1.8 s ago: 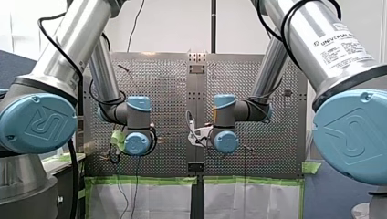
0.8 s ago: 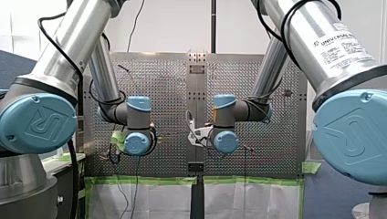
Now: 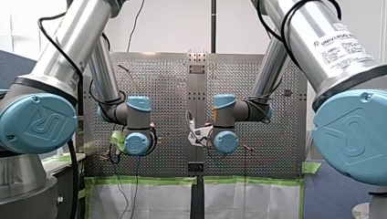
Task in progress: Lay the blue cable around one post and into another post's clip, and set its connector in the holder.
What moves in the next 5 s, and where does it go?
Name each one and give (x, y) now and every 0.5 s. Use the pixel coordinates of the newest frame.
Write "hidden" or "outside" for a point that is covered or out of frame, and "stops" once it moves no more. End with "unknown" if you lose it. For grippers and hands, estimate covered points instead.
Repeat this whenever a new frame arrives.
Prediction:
blue cable: (140, 157) (138, 159) (135, 160) (134, 160) (136, 155) (138, 150) (140, 135) (137, 121) (131, 108) (122, 97) (119, 93)
robot's left gripper: (152, 133) (150, 138) (150, 140) (146, 141) (147, 140) (149, 126) (147, 106) (144, 86) (137, 59) (127, 32) (123, 27)
robot's right gripper: (210, 130) (209, 133) (209, 139) (209, 139) (208, 138) (205, 119) (204, 92) (202, 65) (198, 46) (187, 53) (181, 44)

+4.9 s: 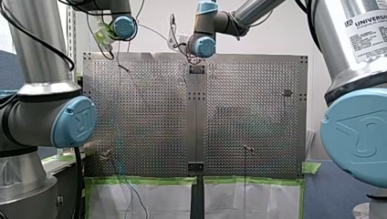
blue cable: (119, 93) (117, 95) (109, 92) (101, 83) (97, 78) (100, 75) (106, 73) (112, 73) (121, 73) (132, 76) (144, 87)
robot's left gripper: (123, 25) (119, 40) (110, 54) (100, 63) (90, 70) (98, 68) (103, 68) (106, 70) (110, 70) stops
robot's right gripper: (183, 44) (175, 47) (175, 51) (176, 49) (182, 56) (194, 61) (206, 73) (221, 81) (241, 89) (259, 98) (277, 117)

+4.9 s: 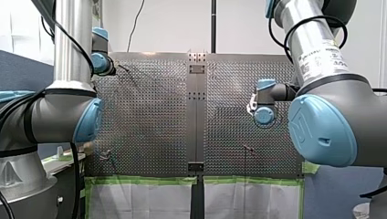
blue cable: (142, 83) (150, 101) (156, 114) (161, 121) (159, 123) stops
robot's right gripper: (273, 111) (289, 137) (304, 161) (311, 171) (289, 140) (276, 142) (279, 145) (287, 148) stops

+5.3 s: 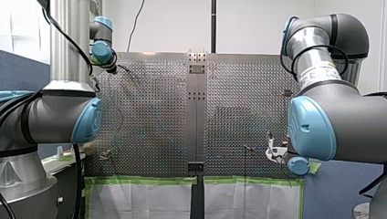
robot's left gripper: (112, 69) (115, 66) (113, 63) (116, 50) (116, 50) (115, 40) (118, 41) (118, 43) stops

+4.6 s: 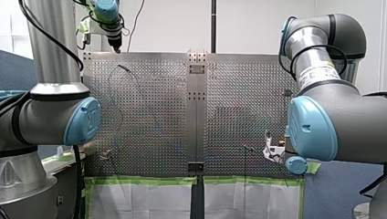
robot's left gripper: (118, 45) (117, 46) (117, 46) (117, 46) (117, 46) (117, 46) (125, 49) (137, 61) (148, 66) (160, 80) (175, 94)

